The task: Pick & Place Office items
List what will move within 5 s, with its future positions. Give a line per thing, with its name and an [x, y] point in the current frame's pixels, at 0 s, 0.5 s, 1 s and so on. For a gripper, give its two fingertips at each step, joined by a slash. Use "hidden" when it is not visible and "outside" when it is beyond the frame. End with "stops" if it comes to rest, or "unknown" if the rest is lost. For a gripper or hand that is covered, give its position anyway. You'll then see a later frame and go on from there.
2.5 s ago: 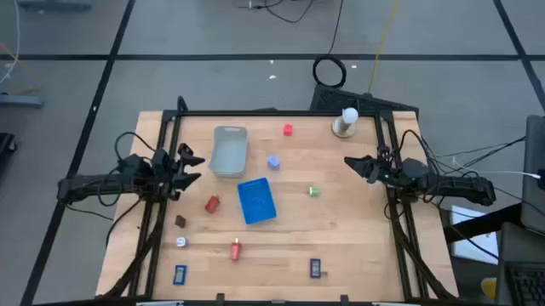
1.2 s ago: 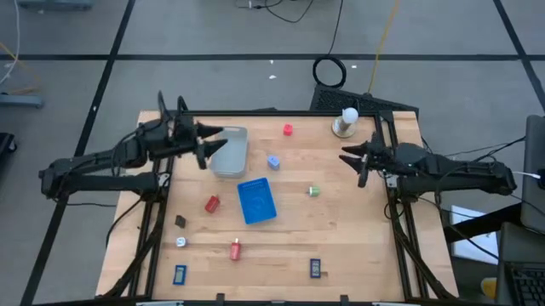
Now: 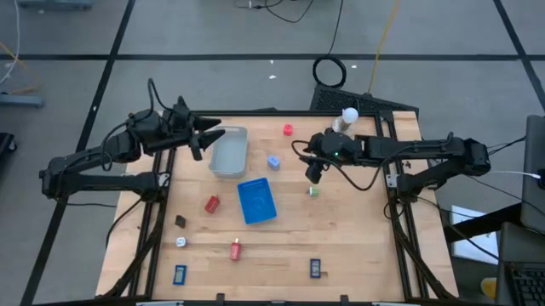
light blue block: [273, 162] [273, 162] [273, 162] [273, 162] [273, 162] [273, 162] [273, 161] [273, 161] [273, 161] [271, 152] [268, 138]
robot's left gripper: [221, 120]/[224, 130] [212, 125]/[215, 135] [212, 129]/[215, 138] [213, 132]/[216, 141] [213, 133]/[216, 142] [213, 134]/[216, 143] [213, 134]/[216, 144] [213, 136]/[216, 145] [213, 135]/[216, 144] stops
robot's right gripper: [298, 158]/[302, 152] [287, 170]/[291, 162] [281, 169]/[289, 159] [277, 171]/[284, 162] [274, 166]/[282, 157] [272, 165]/[280, 156] [269, 166]/[277, 158] [267, 169]/[274, 161] [270, 166]/[273, 162] [266, 158]/[269, 154] [266, 138]/[268, 134]

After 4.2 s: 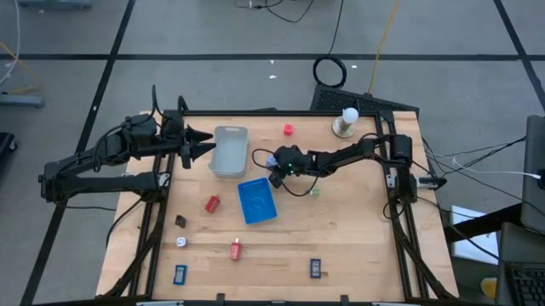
light blue block: [272, 161] [270, 147] [267, 133] [246, 129] [235, 130] [236, 128] [236, 129] [234, 145] [232, 154] stops
robot's left gripper: [213, 135]/[216, 144] [213, 133]/[216, 142] [213, 129]/[216, 138] [213, 125]/[215, 134] [212, 125]/[215, 134] [212, 125]/[215, 134] [212, 124]/[215, 133] [212, 124]/[215, 133] [212, 124]/[215, 133] [212, 125]/[215, 134] [214, 129]/[216, 139]
robot's right gripper: [268, 167]/[271, 164] [267, 149]/[270, 144] [263, 137]/[266, 132] [237, 131]/[240, 127] [226, 138]/[229, 133] [231, 130]/[234, 126] [229, 135]/[232, 131] [229, 136]/[233, 130] [228, 134]/[232, 126] [237, 137]/[242, 128] [254, 136]/[260, 126]

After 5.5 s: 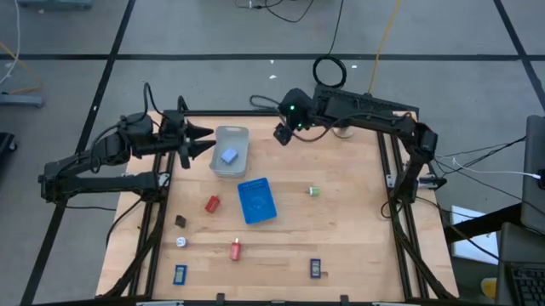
robot's left gripper: [214, 131]/[216, 142] [214, 132]/[216, 143] [213, 128]/[216, 138] [218, 130]/[222, 140] [227, 129]/[232, 139] [229, 130]/[233, 141] [230, 133]/[233, 143] [230, 131]/[233, 141] [228, 126]/[232, 135] stops
robot's right gripper: [276, 129]/[286, 118] [300, 125]/[311, 117] [311, 142]/[321, 134] [309, 140]/[317, 131] [307, 137]/[314, 126] [302, 136]/[309, 124] [289, 135]/[295, 123] [288, 135]/[295, 125] [290, 143]/[296, 132] [289, 138]/[294, 127] [293, 131]/[297, 118]

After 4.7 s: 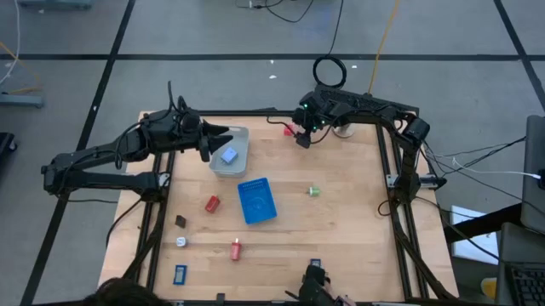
pink stamp: [288, 130] [288, 130] [288, 130] [288, 131] [287, 131] [285, 126] [284, 118] [277, 111] [275, 102] [281, 99] [281, 102]
robot's left gripper: [229, 128]/[232, 136] [229, 127]/[232, 135] [229, 128]/[232, 135] [229, 128]/[233, 136] [230, 130]/[233, 138] [230, 130]/[233, 138] [231, 124]/[231, 132] [231, 119]/[232, 127] [252, 119]/[251, 120] [255, 115]/[252, 114] [263, 106]/[254, 99]
robot's right gripper: [293, 136]/[297, 124] [291, 129]/[295, 116] [284, 134]/[288, 123] [282, 138]/[285, 127] [284, 137]/[285, 131] [283, 134]/[285, 128] [282, 122]/[284, 116] [274, 116]/[277, 110] [266, 112]/[268, 106] [282, 100]/[283, 94] [279, 109]/[280, 101]

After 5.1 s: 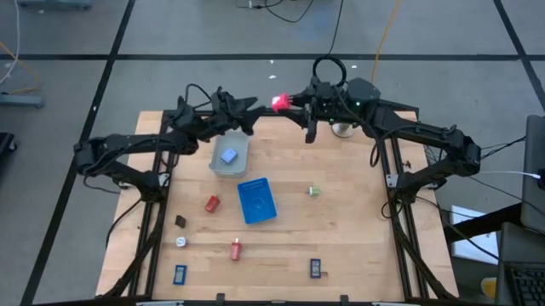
pink stamp: [281, 103] [278, 105] [264, 115] [264, 115] [264, 116] [261, 123] [260, 125] [259, 126] [250, 114] [235, 113] [222, 122]
robot's left gripper: [265, 107]/[256, 99] [268, 111]/[259, 101] [267, 113]/[257, 103] [265, 118]/[254, 107] [266, 127]/[255, 117] [266, 127]/[255, 118] [265, 128]/[258, 122] [265, 129]/[258, 124] [257, 117]/[250, 115] [242, 112]/[240, 112] [226, 123]/[228, 123]
robot's right gripper: [279, 109]/[280, 100] [277, 111]/[278, 102] [263, 121]/[263, 112] [263, 121]/[263, 113] [262, 123]/[262, 115] [259, 129]/[259, 121] [258, 130]/[258, 121] [259, 131]/[259, 115] [284, 104]/[283, 88] [306, 94]/[310, 80] [305, 96]/[311, 84]

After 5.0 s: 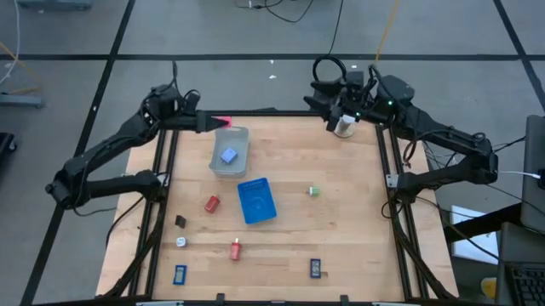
pink stamp: [222, 122] [217, 130] hidden hidden hidden hidden [226, 140] stops
robot's left gripper: [226, 123]/[228, 123] [216, 130]/[221, 131] [214, 140]/[220, 143] [219, 140]/[225, 144] [222, 137]/[228, 140] [222, 136]/[231, 141] [224, 143]/[237, 150] [214, 135]/[224, 142] [205, 140]/[215, 147] [200, 166]/[210, 173] [200, 180]/[211, 187]
robot's right gripper: [305, 96]/[311, 84] [304, 98]/[311, 86] [304, 98]/[311, 86] [304, 99]/[311, 86] [304, 99]/[311, 87] [304, 100]/[310, 87] [304, 101]/[310, 88] [303, 103]/[310, 90] [303, 105]/[310, 93] [298, 120]/[305, 109] [297, 129]/[301, 116]

